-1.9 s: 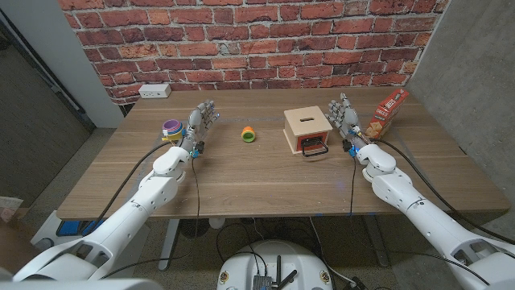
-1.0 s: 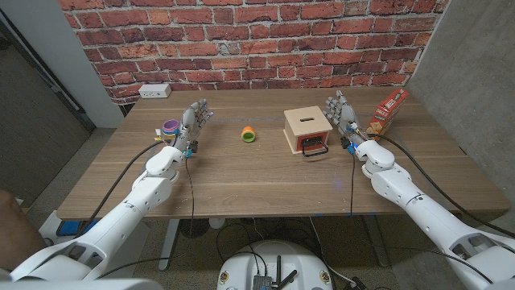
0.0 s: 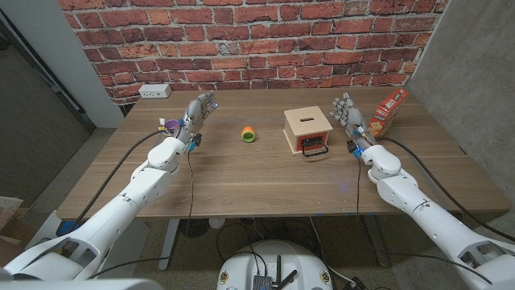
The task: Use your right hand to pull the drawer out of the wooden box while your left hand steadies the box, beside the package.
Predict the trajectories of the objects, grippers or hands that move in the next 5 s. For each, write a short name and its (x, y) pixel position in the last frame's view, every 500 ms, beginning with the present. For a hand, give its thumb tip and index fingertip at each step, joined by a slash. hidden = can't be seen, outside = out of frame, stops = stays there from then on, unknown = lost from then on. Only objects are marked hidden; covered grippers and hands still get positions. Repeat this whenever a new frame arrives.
left robot hand: (217, 105)/(212, 92) (220, 104)/(215, 90) (220, 105)/(215, 92) (218, 106)/(213, 94) (216, 109)/(212, 96) (216, 110)/(210, 97) (214, 110)/(209, 97) (214, 111)/(208, 99) (213, 113)/(207, 100) stops
right robot hand: (345, 93)/(336, 99) (349, 93)/(340, 98) (351, 94)/(342, 98) (352, 96)/(344, 99) (348, 101)/(344, 101) (343, 110)/(344, 105) (336, 122)/(342, 110) (328, 135)/(334, 117) (321, 146)/(326, 123) (318, 153)/(319, 129) (318, 158)/(315, 133)

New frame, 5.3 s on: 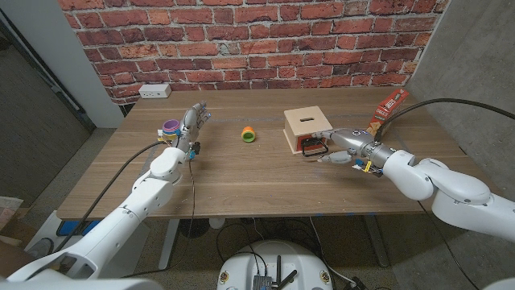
right robot hand: (318, 160)/(313, 135) (319, 161)/(310, 138) (319, 161)/(308, 141) (318, 162)/(306, 143) (318, 163)/(306, 145) (319, 165)/(306, 148) (320, 166)/(306, 151) (323, 166)/(307, 151) stops

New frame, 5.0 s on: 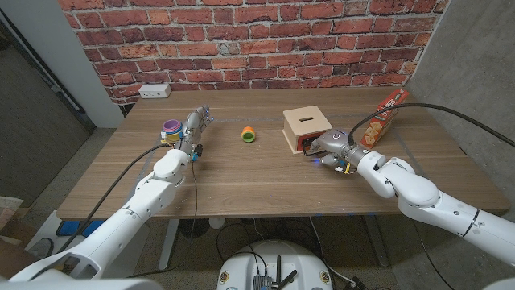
left robot hand: (213, 118)/(208, 106) (213, 118)/(208, 106) (213, 119)/(208, 107) (213, 119)/(209, 107) (213, 118)/(209, 106) (215, 114)/(211, 102) (222, 106)/(220, 94) (231, 102)/(231, 90) (242, 100)/(245, 89) (256, 100)/(262, 90) (267, 106)/(273, 96)

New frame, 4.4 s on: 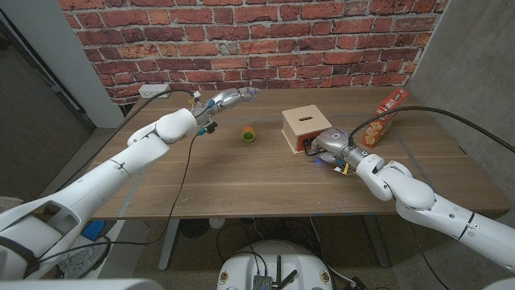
left robot hand: (254, 98)/(260, 89) (265, 105)/(271, 95) (275, 112)/(282, 100) (281, 117)/(287, 106) (284, 122)/(290, 113) (285, 125)/(291, 118) (286, 127)/(292, 120) (285, 128)/(292, 121) (284, 128)/(292, 121) (286, 125)/(293, 117) (289, 123)/(297, 114)

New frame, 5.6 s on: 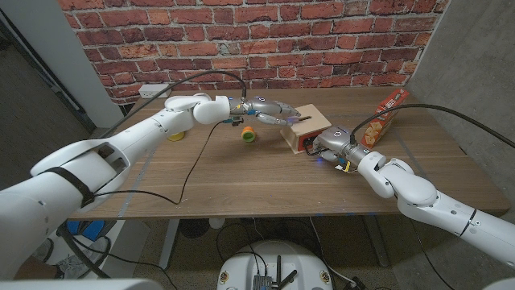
robot's left hand: (296, 120) (298, 123) (298, 125) (296, 127) (295, 128) (295, 129) stops

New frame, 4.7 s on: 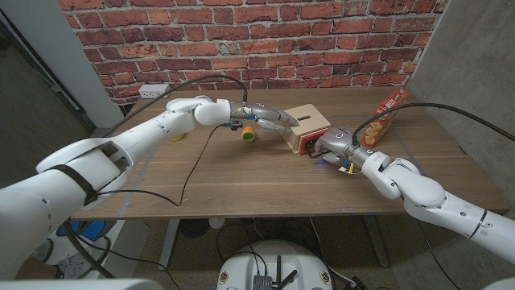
red-fronted drawer with black handle: (309, 135) (310, 136) (311, 137) (311, 138) (311, 139) (312, 140) (313, 141) (314, 142) (316, 144) stops
right robot hand: (323, 157)/(315, 151) (324, 158)/(317, 152) (325, 160)/(318, 153) (326, 160)/(319, 154) (328, 161)/(320, 155) (329, 163)/(322, 156) (331, 164)/(324, 157) (333, 165)/(326, 158) (335, 167)/(327, 160) (337, 168)/(330, 161) (340, 169)/(332, 163)

